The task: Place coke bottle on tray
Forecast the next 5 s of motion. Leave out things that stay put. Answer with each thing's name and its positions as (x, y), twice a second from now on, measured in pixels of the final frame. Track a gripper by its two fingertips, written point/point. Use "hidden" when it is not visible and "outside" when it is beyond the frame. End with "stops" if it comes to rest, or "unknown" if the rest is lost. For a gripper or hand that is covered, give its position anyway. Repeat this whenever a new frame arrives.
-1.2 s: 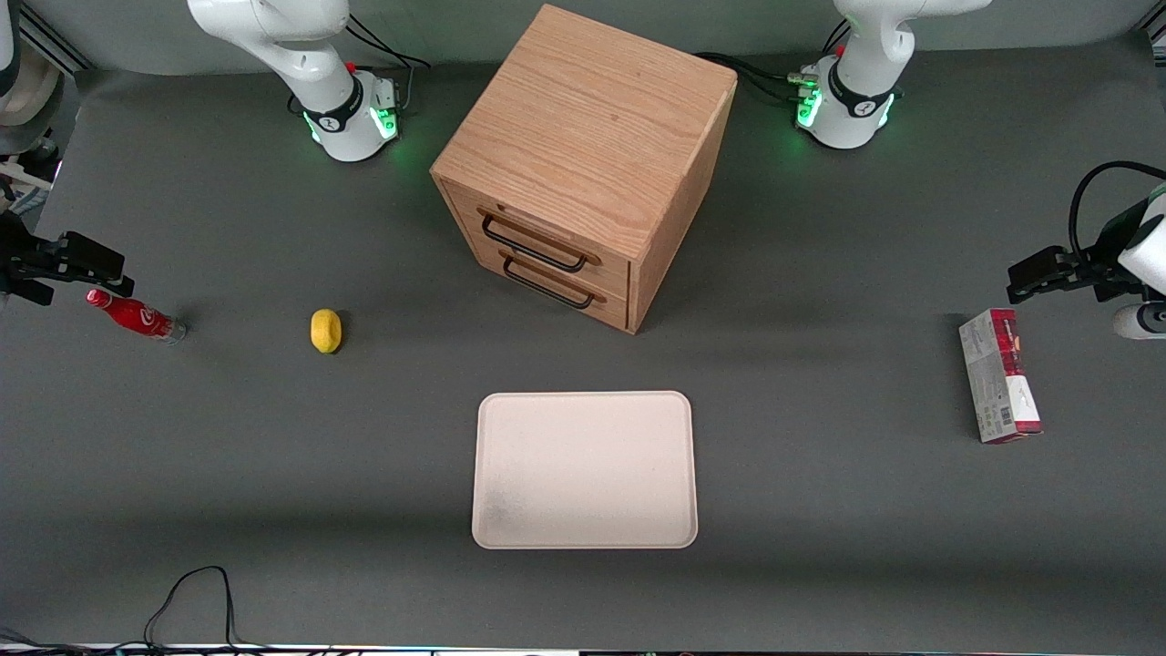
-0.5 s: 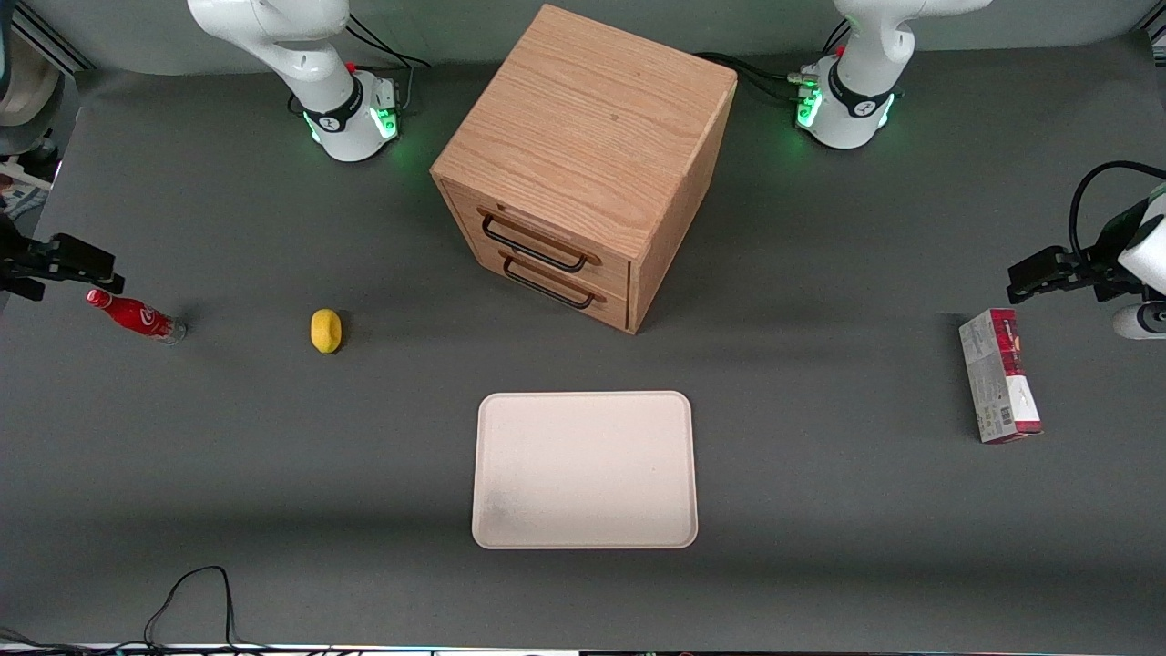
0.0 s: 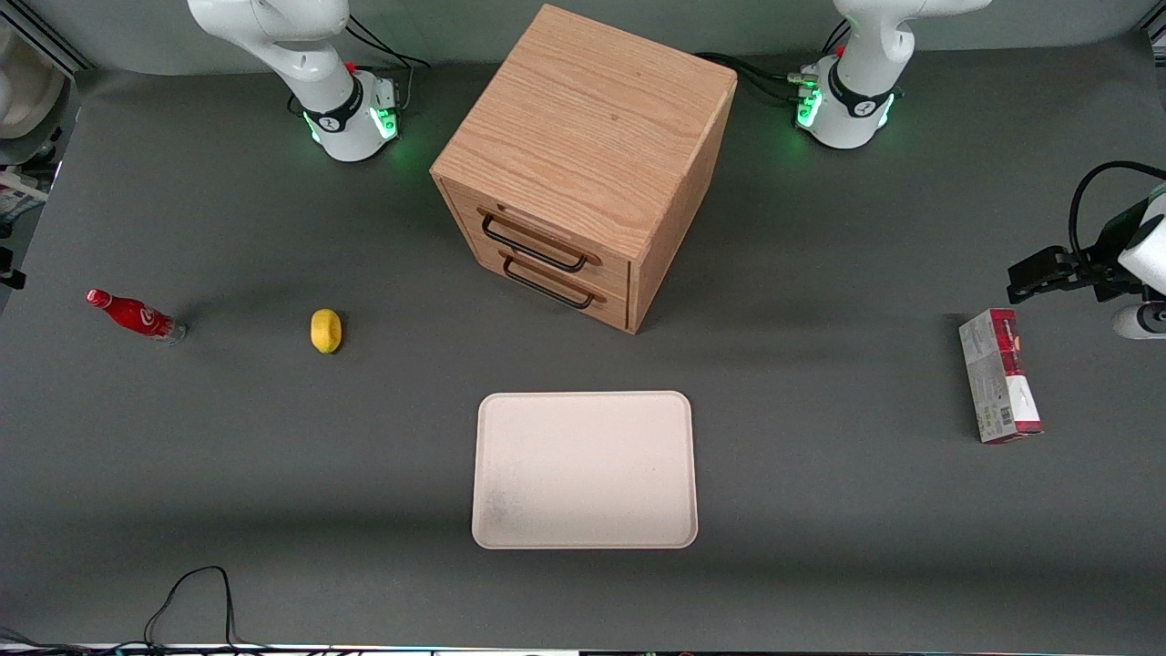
red coke bottle: (137, 317) (137, 317) (137, 317) (137, 317) (137, 317) (137, 317) (137, 317) (116, 316) (38, 313) (54, 322) (219, 387)
gripper: outside/(24, 285) outside/(34, 245) (38, 277)/(93, 265) (73, 307)/(124, 294) (69, 307)/(120, 296) (79, 305)/(122, 297) (100, 305)/(117, 302) (90, 305)/(106, 301) outside outside (181, 374)/(207, 363)

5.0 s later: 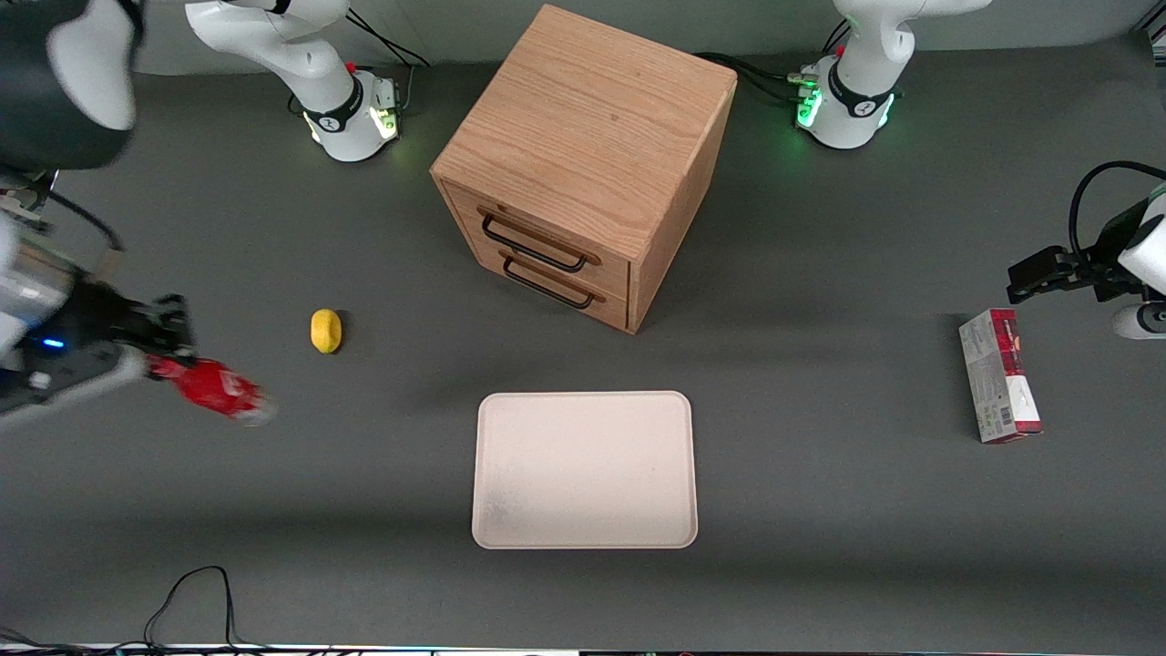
red coke bottle: (213, 386) (330, 403) (447, 419) (503, 475) (507, 484) stops
gripper: (167, 372)/(194, 361) (357, 374)/(382, 366) (437, 382)/(460, 373) (483, 459)/(502, 451) (483, 471)/(501, 464) (484, 471)/(502, 464) (470, 475)/(515, 458) (453, 465)/(511, 443) (354, 376)/(427, 355) (175, 347)/(251, 340) (79, 299)/(150, 299)

